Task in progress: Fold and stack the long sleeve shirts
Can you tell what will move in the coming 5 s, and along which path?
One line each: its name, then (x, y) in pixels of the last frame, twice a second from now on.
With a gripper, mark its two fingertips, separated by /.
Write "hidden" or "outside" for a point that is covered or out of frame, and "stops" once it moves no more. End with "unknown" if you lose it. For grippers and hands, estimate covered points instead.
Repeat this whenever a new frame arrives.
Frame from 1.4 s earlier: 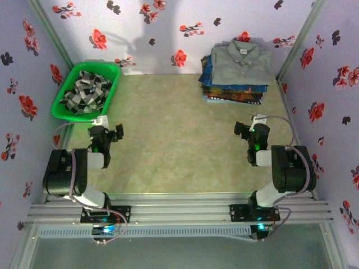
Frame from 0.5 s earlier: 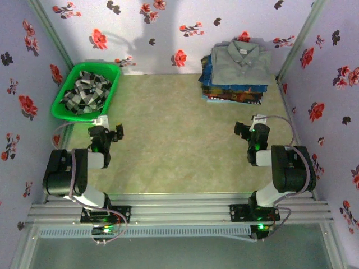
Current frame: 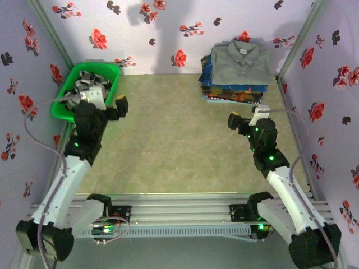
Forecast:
black and white checkered shirt: (87, 93) (87, 93) (88, 93) (88, 94) (89, 90) (138, 82) (209, 136) (212, 140) (214, 141) (216, 140) (218, 137)
robot's left gripper: (98, 98)/(121, 96) (84, 91)/(105, 84) (81, 101)/(96, 90) (91, 104)/(95, 99) (92, 68)/(92, 68) outside (211, 64)/(225, 62) (155, 100)/(172, 95) (161, 161)/(175, 158) (165, 167)/(168, 166) (166, 126)/(167, 126)
robot's right gripper: (235, 113)/(256, 115) (204, 121)/(224, 121) (186, 132)/(205, 130) (190, 132)/(210, 131) (194, 133)/(214, 132) (199, 131)/(219, 131) (223, 129)/(242, 136) (233, 138)/(255, 144) (237, 151)/(256, 160) (222, 161)/(241, 169) (216, 161)/(229, 168)

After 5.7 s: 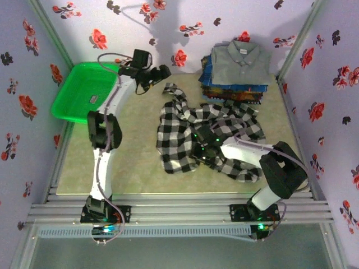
black and white checkered shirt: (207, 134) (205, 136) (206, 135) (205, 133) (198, 129) (188, 129) (185, 141) (182, 145) (181, 145) (180, 140) (180, 133)
robot's left gripper: (154, 84)/(168, 74) (145, 143)/(162, 134) (158, 159)/(170, 152) (158, 157)/(159, 156) (142, 137)/(143, 137) (134, 136)/(135, 136) (131, 140)/(132, 140) (126, 154)/(127, 154) (125, 154)/(126, 154) (122, 151)/(122, 151) (112, 148)/(116, 144)
robot's right gripper: (193, 157)/(201, 160) (212, 137)/(228, 145) (221, 176)/(238, 179) (212, 171)/(227, 170) (211, 158)/(212, 157) (189, 138)/(189, 138) (175, 146)/(187, 145) (232, 117)/(246, 118) (221, 117)/(232, 117) (221, 105)/(221, 105) (234, 78)/(240, 81)

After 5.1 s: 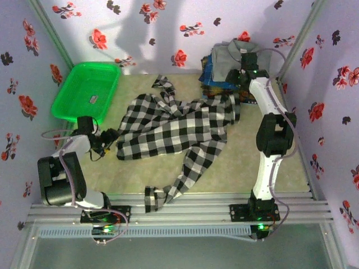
black and white checkered shirt: (179, 131) (179, 133) (178, 138) (175, 142) (173, 143) stops
robot's left gripper: (109, 148)/(118, 137) (129, 132)/(138, 124) (124, 146)/(136, 138) (114, 161)/(128, 148) (134, 140)/(148, 130) (135, 153)/(149, 144) (135, 154)/(149, 144) (135, 153)/(149, 144) (135, 154)/(149, 145) stops
robot's right gripper: (231, 79)/(242, 84) (197, 134)/(208, 136) (214, 165)/(221, 166) (217, 164)/(229, 168) (168, 87)/(181, 89) (159, 95)/(170, 98) (160, 104)/(170, 105) (163, 107)/(173, 106) (170, 106)/(171, 106) (174, 79)/(174, 79) (176, 62)/(185, 67)

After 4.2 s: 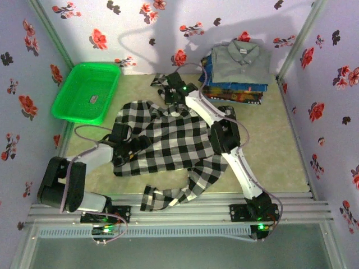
black and white checkered shirt: (173, 142) (172, 141) (171, 141) (171, 140) (171, 138) (171, 137) stops
robot's left gripper: (135, 154)/(149, 145) (135, 155)/(149, 146) (122, 159)/(138, 148) (104, 156)/(119, 142) (109, 151)/(123, 139) (101, 145)/(116, 131) (100, 168)/(116, 155) (108, 180)/(121, 168) (108, 178)/(119, 168) (114, 172)/(115, 171) (113, 168)/(113, 168)
robot's right gripper: (171, 99)/(171, 99) (179, 67)/(179, 67) (177, 70)/(189, 75) (207, 126)/(217, 130) (226, 155)/(236, 161) (214, 160)/(226, 167) (207, 176)/(217, 180) (207, 176)/(216, 180) (208, 177)/(216, 180) (213, 179)/(215, 179) (211, 163)/(212, 164)

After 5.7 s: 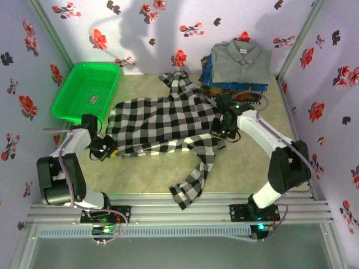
robot's left gripper: (115, 153)/(115, 153) (106, 146)/(114, 136) (107, 155)/(117, 144) (119, 157)/(126, 151) (112, 157)/(120, 151) (108, 148)/(118, 139) (112, 143)/(122, 134) (116, 145)/(126, 136) (124, 146)/(137, 138) (132, 143)/(145, 135) (125, 149)/(137, 141)
robot's right gripper: (217, 136)/(217, 136) (210, 128)/(213, 129) (207, 120)/(222, 124) (192, 161)/(207, 162) (188, 184)/(202, 180) (193, 182)/(193, 182) (195, 142)/(195, 142) (187, 116)/(187, 116) (169, 101)/(181, 92) (203, 132)/(210, 132) (205, 140)/(210, 141)

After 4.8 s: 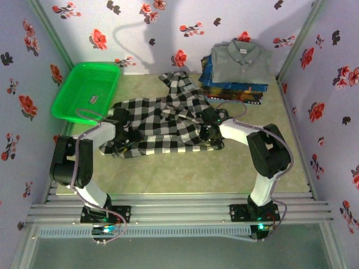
black and white checkered shirt: (168, 123) (169, 127) (170, 133) stops
robot's left gripper: (128, 148)/(140, 141) (121, 152)/(133, 145) (145, 124)/(157, 114) (168, 132)/(174, 120) (174, 126)/(177, 118) (169, 125)/(169, 125) (149, 140)/(150, 140) (141, 153)/(141, 153) (134, 155)/(135, 155) (127, 152)/(129, 152) (106, 140)/(121, 132)
robot's right gripper: (204, 140)/(209, 141) (207, 148)/(211, 150) (204, 140)/(219, 145) (202, 139)/(218, 143) (204, 145)/(220, 148) (205, 146)/(221, 150) (211, 148)/(226, 152) (213, 141)/(229, 146) (201, 144)/(210, 146) (200, 148)/(207, 150) (196, 147)/(204, 149)

